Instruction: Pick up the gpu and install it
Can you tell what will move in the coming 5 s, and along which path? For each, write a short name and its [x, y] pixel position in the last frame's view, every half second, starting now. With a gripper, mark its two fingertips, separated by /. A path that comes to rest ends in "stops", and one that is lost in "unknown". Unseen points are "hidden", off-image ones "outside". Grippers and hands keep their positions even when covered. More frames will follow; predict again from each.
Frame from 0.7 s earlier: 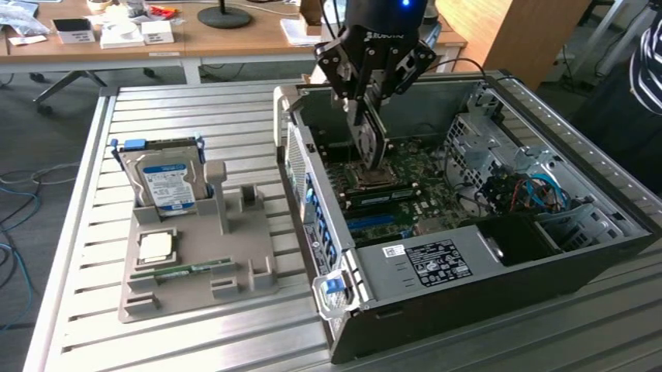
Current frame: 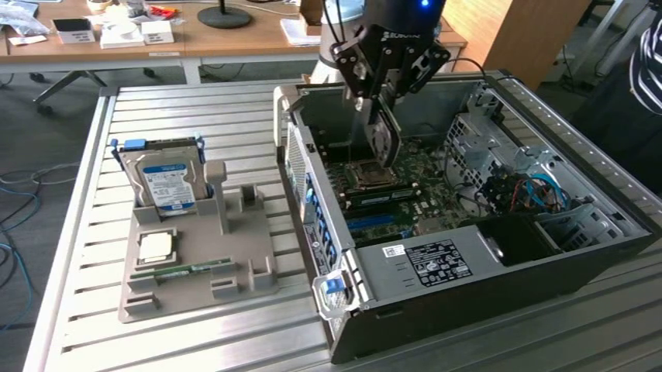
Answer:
graphics card with black fan: [378, 122] [387, 121] [395, 119] [401, 118] [408, 117] [418, 115] [427, 114] [435, 113] [442, 111] stops
gripper: [380, 115]/[366, 116] [390, 114]/[377, 115] [399, 112]/[386, 114] [405, 112]/[392, 113] [411, 111]/[399, 112] [420, 110]/[408, 111] [430, 108]/[418, 110] [439, 107]/[428, 108] [448, 105]/[436, 107] stops

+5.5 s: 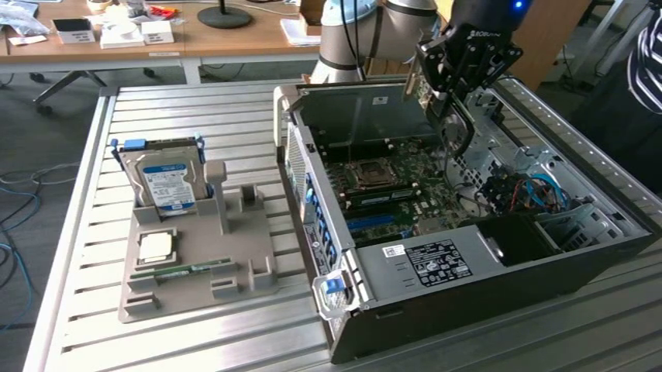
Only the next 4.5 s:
graphics card with black fan: [446, 111] [449, 110] [453, 109] [459, 109] [465, 108] [471, 107] [477, 106] [480, 106] stops
gripper: [453, 105]/[441, 106] [454, 104]/[443, 106] [459, 104]/[447, 105] [464, 103]/[453, 104] [473, 102]/[461, 103] [480, 101]/[469, 102] [485, 100]/[474, 102] [486, 100]/[475, 101] [493, 99]/[482, 101] [493, 99]/[482, 101]

